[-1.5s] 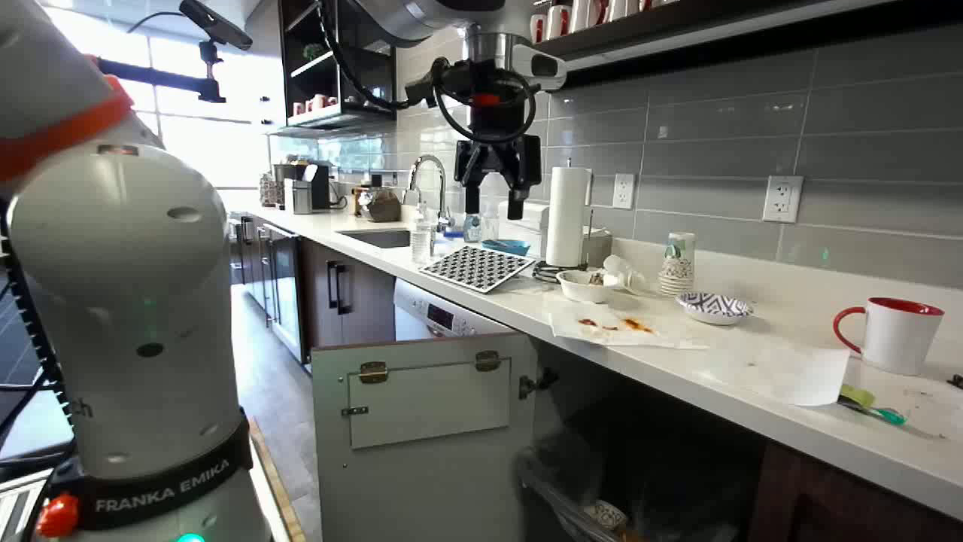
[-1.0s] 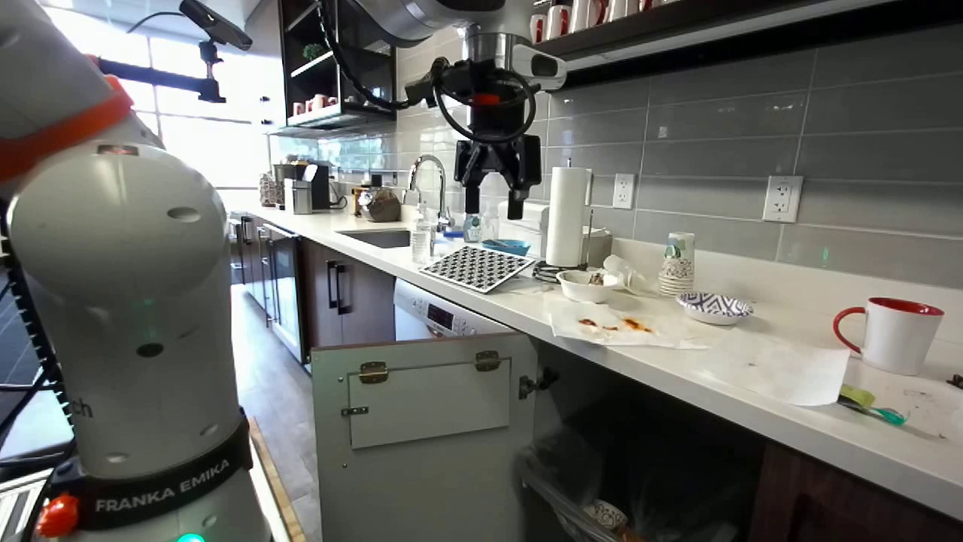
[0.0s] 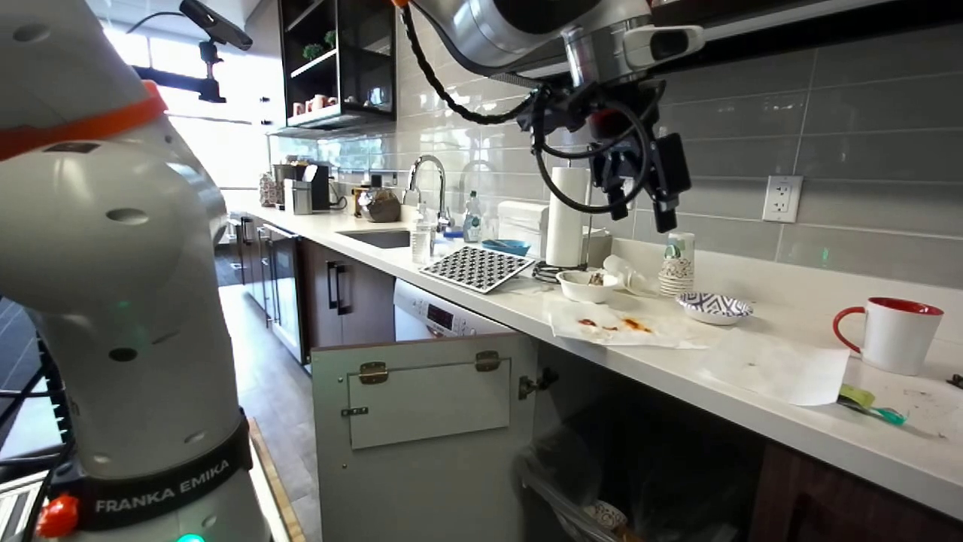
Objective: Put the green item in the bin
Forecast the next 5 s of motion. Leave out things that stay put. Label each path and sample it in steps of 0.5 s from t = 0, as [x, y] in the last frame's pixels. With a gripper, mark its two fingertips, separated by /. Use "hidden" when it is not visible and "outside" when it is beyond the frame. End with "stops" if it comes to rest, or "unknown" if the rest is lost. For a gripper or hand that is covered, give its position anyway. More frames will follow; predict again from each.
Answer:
gripper: [667, 230]/[622, 220] [750, 261]/[690, 249] [779, 319]/[718, 300] [789, 314]/[722, 298] [827, 339]/[745, 324] [871, 372]/[785, 361] [875, 364]/[794, 363] [884, 360]/[821, 378] [876, 377]/[827, 401] [881, 385]/[836, 412] [885, 403]/[857, 421]

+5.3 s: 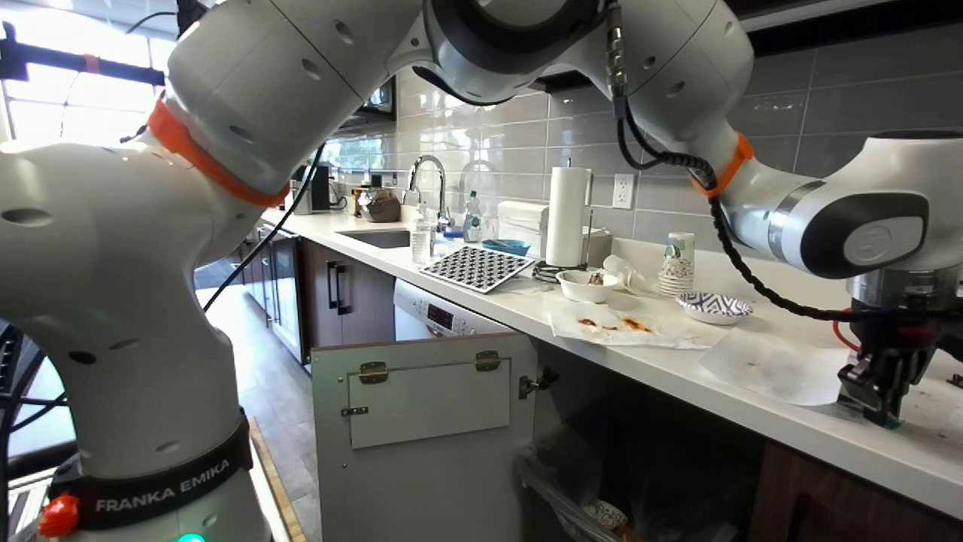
green wrapper: [879, 410] [929, 415] [940, 384] [874, 357] [808, 330] [728, 370] [648, 410] [594, 437] hidden hidden hidden
gripper: [886, 414]/[875, 422] [914, 417]/[914, 418] [920, 385]/[920, 386] [869, 339]/[868, 340] [774, 329]/[774, 329] [665, 336]/[665, 335] [598, 380]/[597, 380] [561, 420]/[561, 420] [559, 416]/[558, 415] [498, 416]/[498, 415] [492, 426]/[492, 426]

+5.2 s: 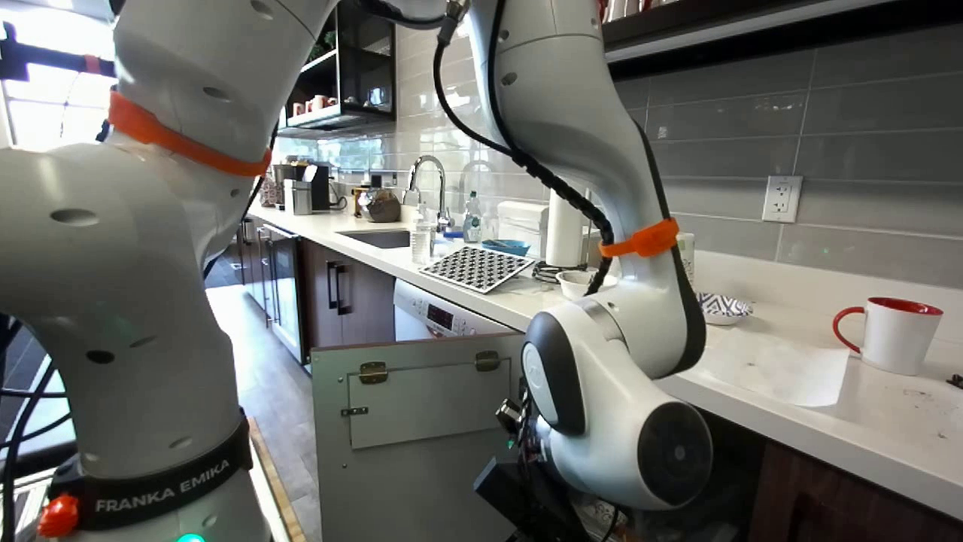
gripper: [511, 434]/[510, 434] [556, 454]/[556, 453] [588, 456]/[588, 456] [602, 460]/[602, 460] [608, 446]/[606, 444] [618, 451]/[597, 429] [629, 459]/[602, 422] [606, 459]/[584, 420] [573, 476]/[546, 433] [570, 490]/[526, 446] [627, 437]/[562, 404]

